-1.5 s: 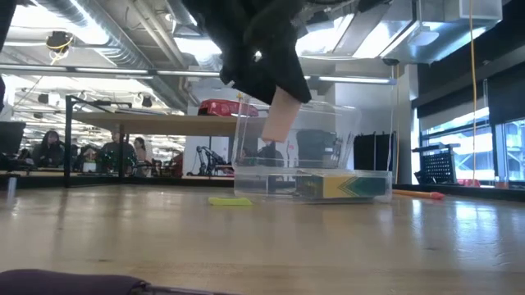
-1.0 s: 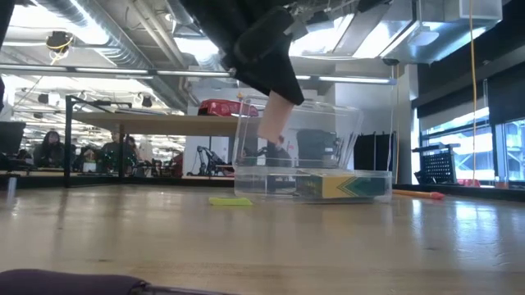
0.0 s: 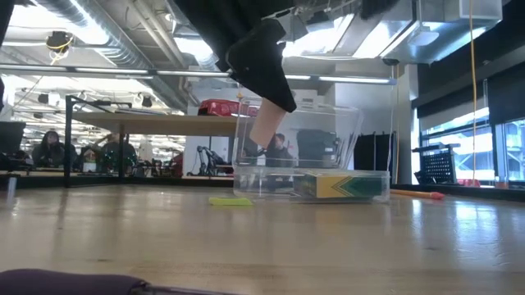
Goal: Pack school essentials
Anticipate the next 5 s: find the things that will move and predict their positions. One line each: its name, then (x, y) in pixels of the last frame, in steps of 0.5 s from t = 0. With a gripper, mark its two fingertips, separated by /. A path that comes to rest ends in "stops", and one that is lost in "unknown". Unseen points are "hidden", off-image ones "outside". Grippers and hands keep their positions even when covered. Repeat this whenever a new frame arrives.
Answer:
pink eraser: (268, 121) (269, 121) (269, 121) (269, 122) (270, 128) (270, 140) (270, 145) (269, 146) (267, 147) (268, 151) (275, 160)
robot's left gripper: (280, 103)/(294, 110) (280, 103)/(294, 109) (280, 102)/(295, 109) (280, 104)/(295, 111) (281, 114)/(296, 123) (281, 125)/(295, 136) (279, 127)/(294, 138) (279, 127)/(294, 138) (278, 131)/(292, 141) (277, 131)/(291, 143) (274, 132)/(290, 146)
robot's right gripper: outside/(364, 19) (391, 75)/(359, 94) (367, 114)/(345, 114) (355, 110)/(337, 111) (352, 108)/(334, 109) (350, 107)/(334, 109) stops

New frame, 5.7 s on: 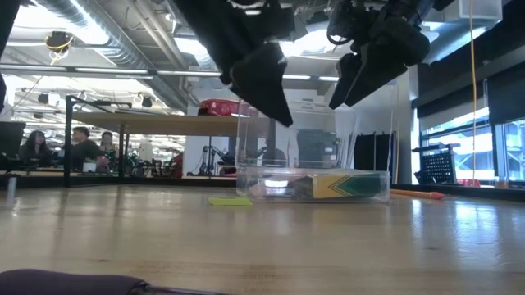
robot's left gripper: (274, 116)/(291, 124) (268, 61)/(278, 51) (218, 37)/outside (184, 31)/outside (180, 35)/outside (205, 91)/(200, 60) (215, 162)/(217, 156) (223, 182)/(230, 184) (225, 194)/(230, 197) (226, 191)/(233, 196) (226, 190)/(234, 196)
robot's right gripper: (347, 105)/(331, 107) (345, 103)/(329, 106) (341, 101)/(327, 104) (362, 63)/(336, 74) outside outside outside outside/(372, 9) stops

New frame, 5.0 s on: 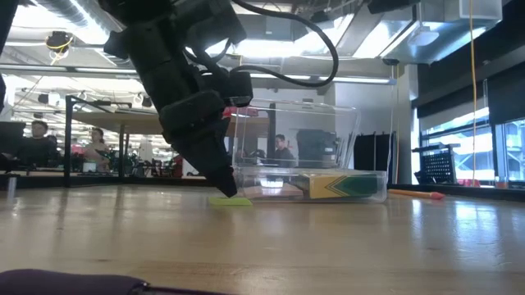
yellow-green eraser: (231, 202) (231, 202) (231, 202) (231, 202) (231, 202) (231, 202) (231, 202) (231, 202) (232, 199) (228, 187) (225, 175)
robot's left gripper: (226, 190)/(234, 196) (224, 191)/(240, 192) (223, 203)/(233, 212) (225, 204)/(235, 213) (225, 204)/(235, 213) (227, 205)/(234, 212) (227, 206)/(232, 212) (227, 207)/(231, 210) (228, 208)/(231, 210) (228, 205)/(231, 207) (219, 201)/(221, 200)

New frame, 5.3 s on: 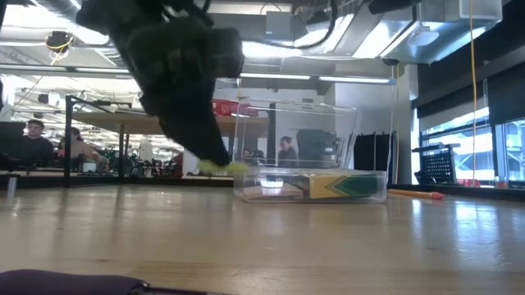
yellow-green eraser: (223, 167) (270, 108) (277, 121) (279, 132) (280, 143) (281, 152) (281, 154) (266, 187) stops
robot's left gripper: (224, 169)/(225, 166) (269, 111)/(273, 106) (277, 124)/(282, 122) (279, 145)/(284, 145) (278, 146)/(283, 146) (278, 155)/(283, 155) (278, 155)/(283, 156) (276, 157)/(282, 157) (274, 154)/(284, 155) (266, 101)/(272, 91) (190, 38)/outside
robot's right gripper: outside/(373, 9) outside/(372, 8) outside/(369, 3) outside outside/(354, 13) stops

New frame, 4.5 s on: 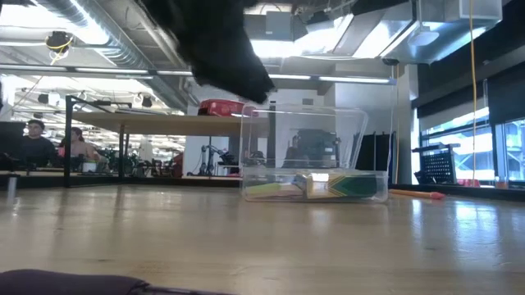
purple pen: (156, 290) (156, 290) (156, 290) (156, 290) (156, 290) (156, 290) (156, 290) (156, 290) (156, 290) (164, 290) (205, 289)
robot's left gripper: (266, 101)/(272, 91) (190, 38)/outside (173, 26)/outside outside (92, 4)/outside (92, 143)/outside (105, 266)/outside (111, 282)/outside (118, 277)/outside (126, 273)/outside (92, 287)/outside
robot's right gripper: outside/(354, 11) outside/(354, 11) outside/(356, 11) outside outside stops

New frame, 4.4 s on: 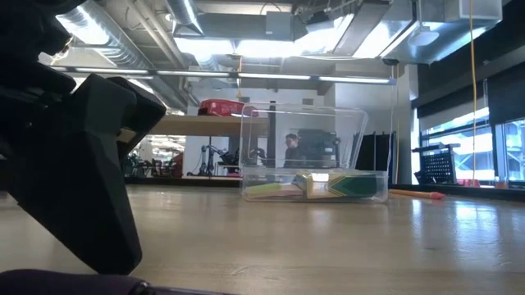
purple pen: (156, 290) (197, 289) (238, 288) (272, 287) (275, 282) (323, 188) (363, 99) (343, 114) (323, 138) (304, 148) (300, 168)
robot's left gripper: (126, 274)/outside (103, 283)/outside outside outside (79, 290)/(77, 290) (179, 165)/(179, 165) (272, 94)/(272, 94) (292, 121)/(292, 121) (288, 137)/(288, 138) (275, 145)/(275, 145) (272, 146)/(275, 148)
robot's right gripper: outside outside outside outside outside outside outside outside/(358, 2) outside/(354, 7) stops

